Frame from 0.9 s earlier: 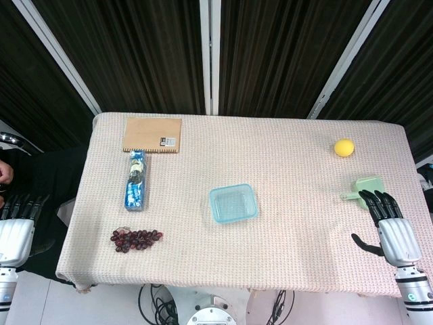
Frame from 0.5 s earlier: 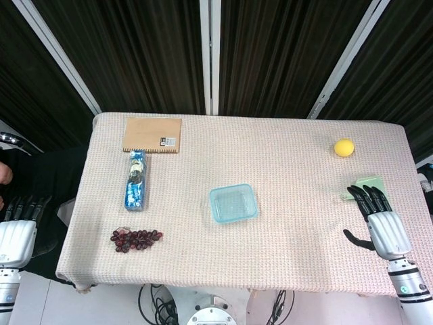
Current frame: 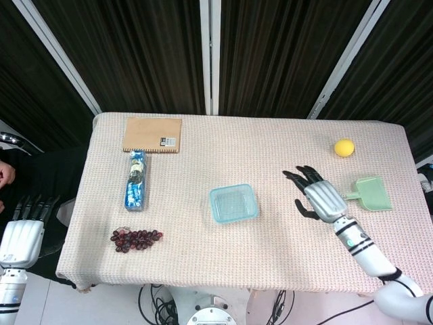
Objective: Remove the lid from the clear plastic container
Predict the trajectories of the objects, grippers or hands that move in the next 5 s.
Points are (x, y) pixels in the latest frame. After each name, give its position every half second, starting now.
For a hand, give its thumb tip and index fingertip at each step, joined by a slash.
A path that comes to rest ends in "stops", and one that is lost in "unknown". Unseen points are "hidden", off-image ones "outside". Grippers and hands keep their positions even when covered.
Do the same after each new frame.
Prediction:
blue plastic lid: (233, 204) (233, 204) (233, 212) (233, 217) (233, 217) (233, 217) (233, 217) (233, 217) (231, 211) (228, 206) (227, 204)
clear plastic container: (233, 205) (233, 205) (233, 213) (233, 217) (233, 217) (233, 217) (233, 217) (233, 217) (231, 212) (228, 207) (227, 206)
left robot hand: (62, 244)/(59, 196) (67, 240)/(64, 194) (77, 236)/(77, 192) (122, 233)/(138, 190) (181, 236)/(209, 199) (206, 235)/(234, 199) (211, 232)/(237, 196) (216, 233)/(240, 196) (217, 228)/(238, 190) (217, 223)/(233, 185) (217, 223)/(233, 185)
right robot hand: (296, 200)/(283, 172) (263, 191)/(246, 170) (252, 198)/(233, 181) (265, 203)/(251, 174) (295, 198)/(290, 160) (303, 200)/(301, 160) (304, 201)/(302, 162) (303, 204)/(302, 164) (286, 218)/(278, 180) (257, 230)/(242, 202) (246, 227)/(234, 208)

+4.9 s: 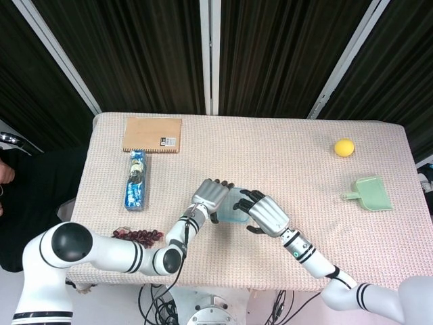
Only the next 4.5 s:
blue plastic lid: (227, 204) (227, 204) (227, 204) (227, 204) (226, 205) (228, 208) (230, 208) (231, 200) (274, 179) (291, 186)
left robot hand: (217, 223)/(233, 185) (217, 223)/(233, 185) (217, 222)/(232, 184) (216, 222)/(232, 184) (215, 224)/(230, 185) (219, 228)/(232, 190) (218, 229)/(233, 189) (205, 218)/(221, 176) (168, 194)/(174, 150) (131, 196)/(132, 150)
right robot hand: (247, 227)/(234, 208) (244, 226)/(232, 207) (244, 224)/(233, 205) (244, 223)/(234, 205) (242, 222)/(235, 207) (242, 218)/(238, 208) (239, 219)/(237, 214) (245, 214)/(241, 209) (283, 195)/(278, 188) (296, 204)/(283, 172)

